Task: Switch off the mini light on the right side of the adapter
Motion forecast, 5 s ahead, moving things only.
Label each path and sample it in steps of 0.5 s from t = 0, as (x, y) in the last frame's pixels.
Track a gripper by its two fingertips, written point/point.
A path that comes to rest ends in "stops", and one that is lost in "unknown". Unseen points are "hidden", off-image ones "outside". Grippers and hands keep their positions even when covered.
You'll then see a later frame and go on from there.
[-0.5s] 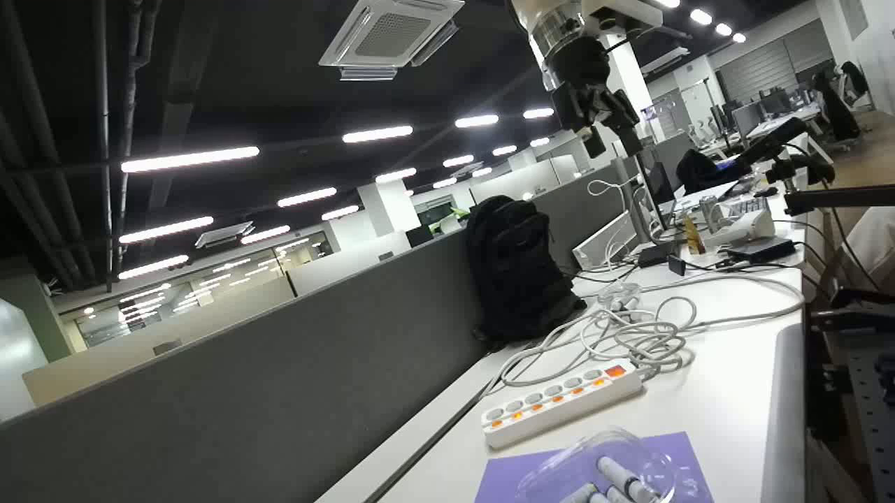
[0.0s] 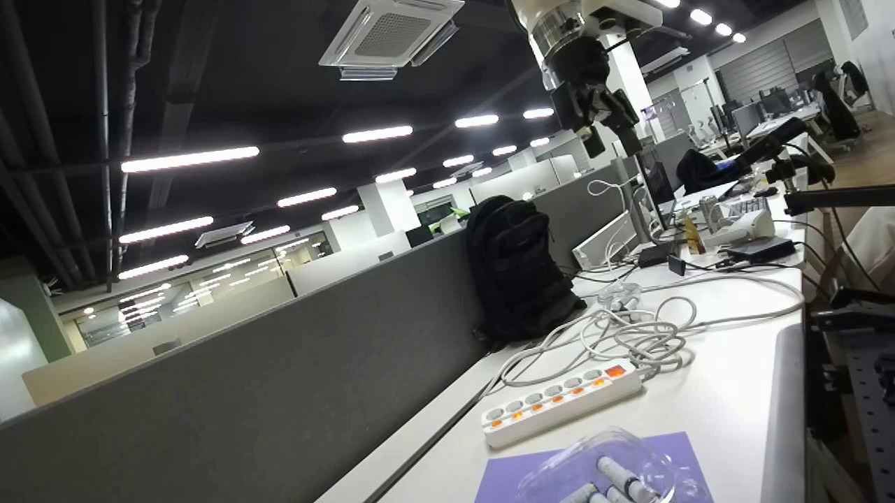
gripper: (632, 154)/(599, 155) (632, 154)/(599, 155) (622, 166)/(590, 169) (583, 224)/(552, 234) (582, 281)/(561, 291) (594, 324)/(589, 327) (594, 334)/(594, 334) (592, 337)/(591, 337) (601, 356)/(601, 357) (598, 371)/(598, 371) (597, 376)/(597, 376)

